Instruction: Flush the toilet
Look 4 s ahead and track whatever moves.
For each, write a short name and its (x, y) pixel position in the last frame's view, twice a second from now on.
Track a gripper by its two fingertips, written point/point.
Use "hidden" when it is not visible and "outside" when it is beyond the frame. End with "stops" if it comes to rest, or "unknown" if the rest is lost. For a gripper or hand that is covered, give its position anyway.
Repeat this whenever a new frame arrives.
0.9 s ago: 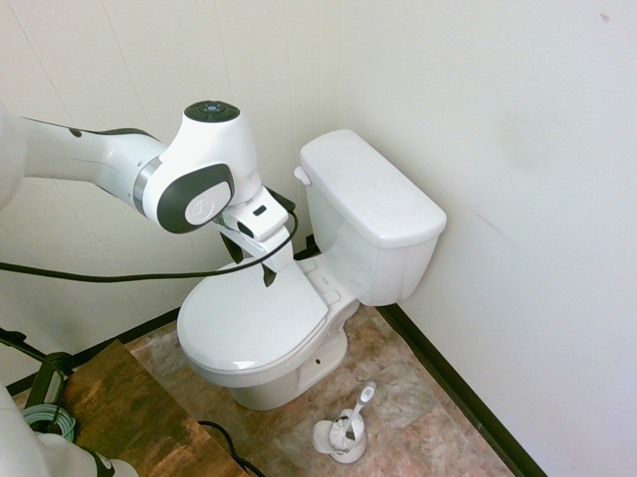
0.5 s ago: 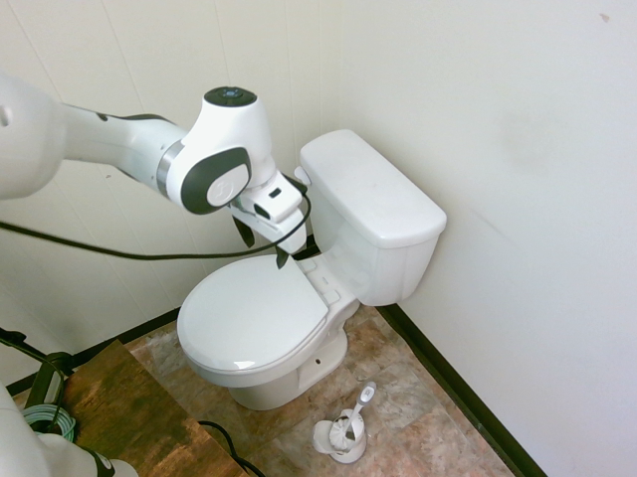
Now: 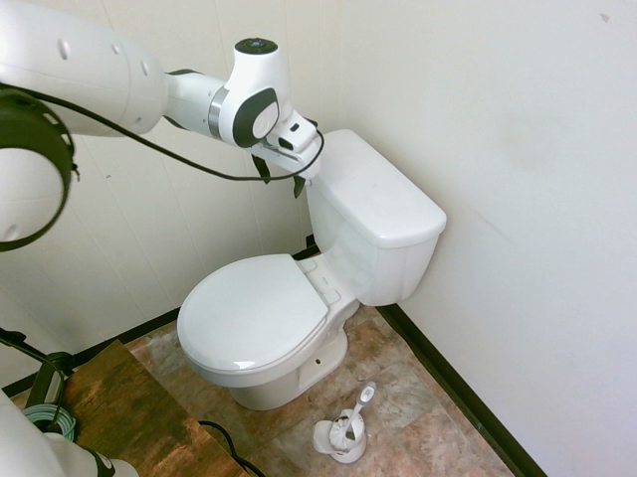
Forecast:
robot gripper: (267, 184)/(296, 198) (269, 170)/(297, 183) (274, 165)/(298, 176) (280, 164)/(299, 173) (287, 164)/(300, 169) (292, 168)/(300, 171) (297, 173)/(300, 174) (294, 179)/(297, 180) (292, 177)/(295, 178)

